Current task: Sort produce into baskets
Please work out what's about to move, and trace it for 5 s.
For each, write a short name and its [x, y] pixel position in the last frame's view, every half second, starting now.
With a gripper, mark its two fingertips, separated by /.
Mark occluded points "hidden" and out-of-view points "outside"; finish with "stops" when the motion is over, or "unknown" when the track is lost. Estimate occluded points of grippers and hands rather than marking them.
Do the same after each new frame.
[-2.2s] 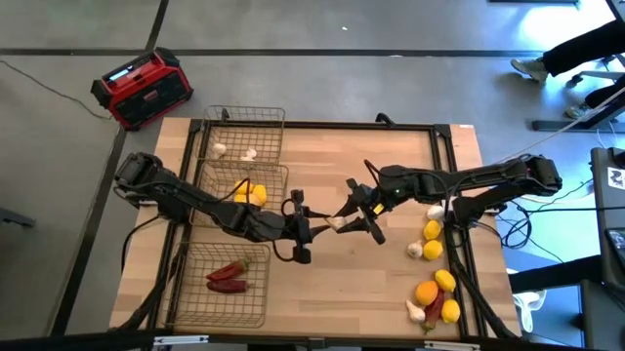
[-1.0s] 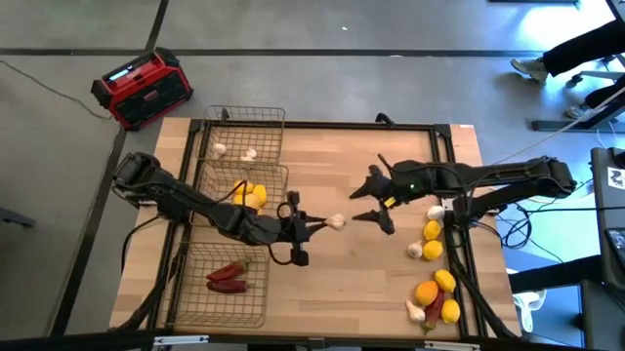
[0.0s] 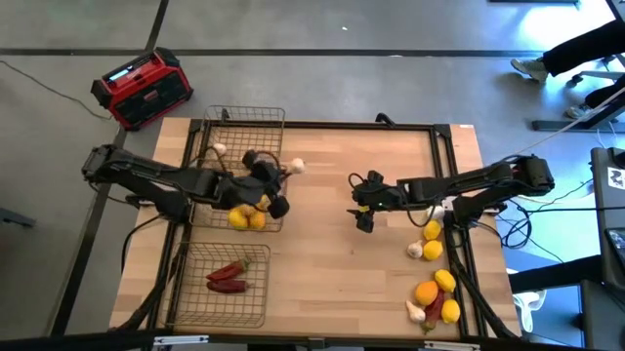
cream garlic bulb: [296, 167] [278, 150] [260, 134] [255, 131] [258, 135] hidden hidden hidden hidden hidden [260, 161]
robot's left gripper: [290, 172]/[291, 173] [270, 161]/[271, 162] [250, 141]/[252, 143] [248, 135]/[250, 136] [248, 145]/[250, 146] [248, 152]/[249, 153] [249, 151]/[250, 153] [246, 150]/[252, 155] [250, 146]/[257, 152] [277, 171]/[282, 180] [290, 204]/[293, 213]
robot's right gripper: [348, 210]/[353, 193] [346, 213]/[351, 197] [343, 213]/[349, 197] [343, 213]/[348, 197] [342, 213]/[348, 197] [341, 212]/[346, 197] [341, 212]/[346, 197] [341, 212]/[346, 197] [341, 213]/[346, 197] [340, 213]/[345, 197] [353, 227]/[355, 211]

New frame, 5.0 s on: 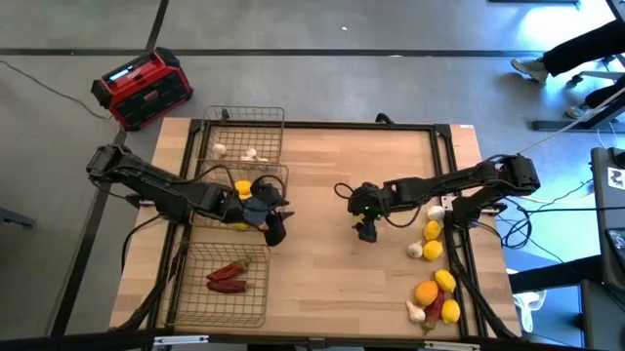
round garlic bulb: [415, 250] [415, 250] hidden hidden hidden [394, 248] [374, 239] [354, 225] [343, 214] [340, 214] [338, 214]
robot's left gripper: [290, 204]/[293, 213] [292, 204]/[296, 214] [292, 203]/[295, 212] [292, 203]/[295, 213] [292, 203]/[295, 212] [292, 203]/[295, 213] [295, 201]/[298, 211] [308, 195]/[310, 205] [330, 201]/[331, 210] [334, 199]/[335, 206] [335, 202]/[335, 204]
robot's right gripper: [353, 227]/[355, 211] [374, 240]/[376, 222] [403, 256]/[408, 239] [415, 254]/[423, 237] [416, 253]/[424, 238] [407, 246]/[410, 238] [367, 244]/[368, 234] [353, 231]/[352, 222] [342, 215]/[342, 207] [339, 216]/[339, 209] [337, 217]/[337, 209]

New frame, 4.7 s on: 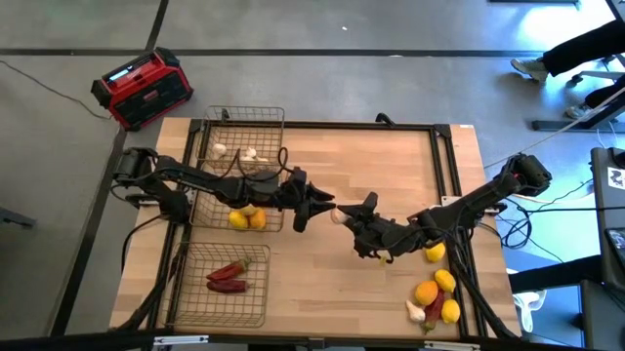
round garlic bulb: [339, 214] [337, 214] [328, 202] [304, 168] hidden hidden hidden hidden hidden hidden [228, 141]
robot's left gripper: [334, 199]/[335, 206] [335, 202]/[335, 203] [330, 197]/[330, 198] [291, 148]/[292, 150] [255, 123]/[256, 124] [243, 122]/[244, 123] [242, 135]/[243, 136] [241, 142]/[244, 144] [242, 135]/[250, 141] [259, 147]/[266, 155] [275, 184]/[280, 193]
robot's right gripper: [338, 215]/[338, 208] [337, 218]/[337, 209] [346, 215]/[353, 197] [359, 218]/[365, 201] [367, 215]/[374, 201] [365, 214]/[372, 200] [365, 214]/[372, 200] [365, 213]/[372, 200] [365, 213]/[372, 199] [371, 211]/[378, 197] [389, 238]/[394, 222]

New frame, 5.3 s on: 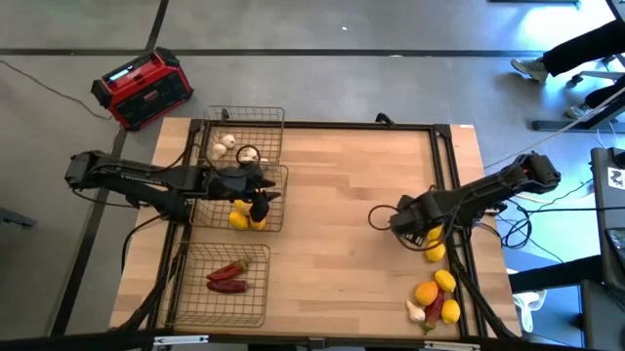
large white garlic bulb: hidden [436, 213] [436, 213] [436, 212] [435, 209] [435, 208] hidden hidden hidden [336, 179] [324, 193]
robot's left gripper: [276, 185]/[280, 194] [277, 184]/[281, 193] [277, 184]/[281, 193] [277, 184]/[281, 193] [277, 184]/[281, 193] [277, 184]/[281, 193] [277, 184]/[281, 193] [278, 183]/[282, 193] [290, 186]/[293, 196] [304, 199]/[307, 208] [312, 202]/[315, 211]
robot's right gripper: [419, 224]/[428, 209] [429, 219]/[438, 205] [435, 221]/[441, 205] [434, 218]/[438, 203] [424, 215]/[426, 200] [432, 216]/[435, 201] [435, 214]/[436, 204] [403, 201]/[405, 192] [366, 182]/[371, 173] [333, 181]/[337, 171] [324, 198]/[327, 187]

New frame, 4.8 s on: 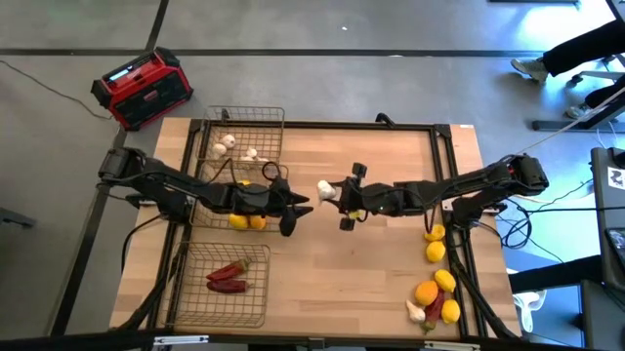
large white garlic bulb: [326, 191] [320, 195] [314, 198] [312, 199] [312, 198] [302, 181] [291, 164] [279, 148] [267, 134] [259, 131] [258, 137]
robot's left gripper: [309, 201]/[313, 209] [312, 204]/[314, 213] [311, 204]/[314, 213] [312, 205]/[313, 211] [312, 208]/[312, 210] [307, 205]/[308, 207] [292, 179]/[293, 180] [272, 142]/[273, 142] [260, 127]/[261, 128] [252, 139]/[254, 141] [241, 146]/[243, 148]
robot's right gripper: [326, 195]/[328, 184] [317, 202]/[319, 192] [311, 204]/[314, 193] [312, 205]/[314, 195] [312, 207]/[315, 193] [337, 214]/[341, 194] [336, 220]/[340, 201] [337, 221]/[340, 203] stops

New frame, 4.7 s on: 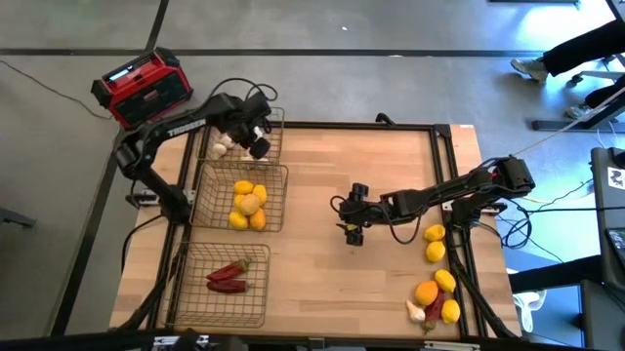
large white garlic bulb: [257, 134] [259, 138] [261, 141] [262, 143] [267, 146] stops
robot's left gripper: [246, 142]/[248, 143] [242, 148]/[244, 149] [242, 148]/[244, 150] [243, 148]/[245, 150] [242, 147]/[248, 153] [250, 141]/[255, 146] [253, 168]/[256, 175] [275, 190]/[277, 198] [280, 193]/[282, 201] stops
robot's right gripper: [337, 224]/[340, 205] [337, 225]/[340, 206] [337, 225]/[339, 206] [337, 225]/[339, 206] [337, 225]/[339, 206] [337, 225]/[339, 206] [343, 223]/[345, 205] [389, 223]/[392, 204] [423, 231]/[431, 214] [434, 238]/[443, 221] [439, 241]/[446, 223]

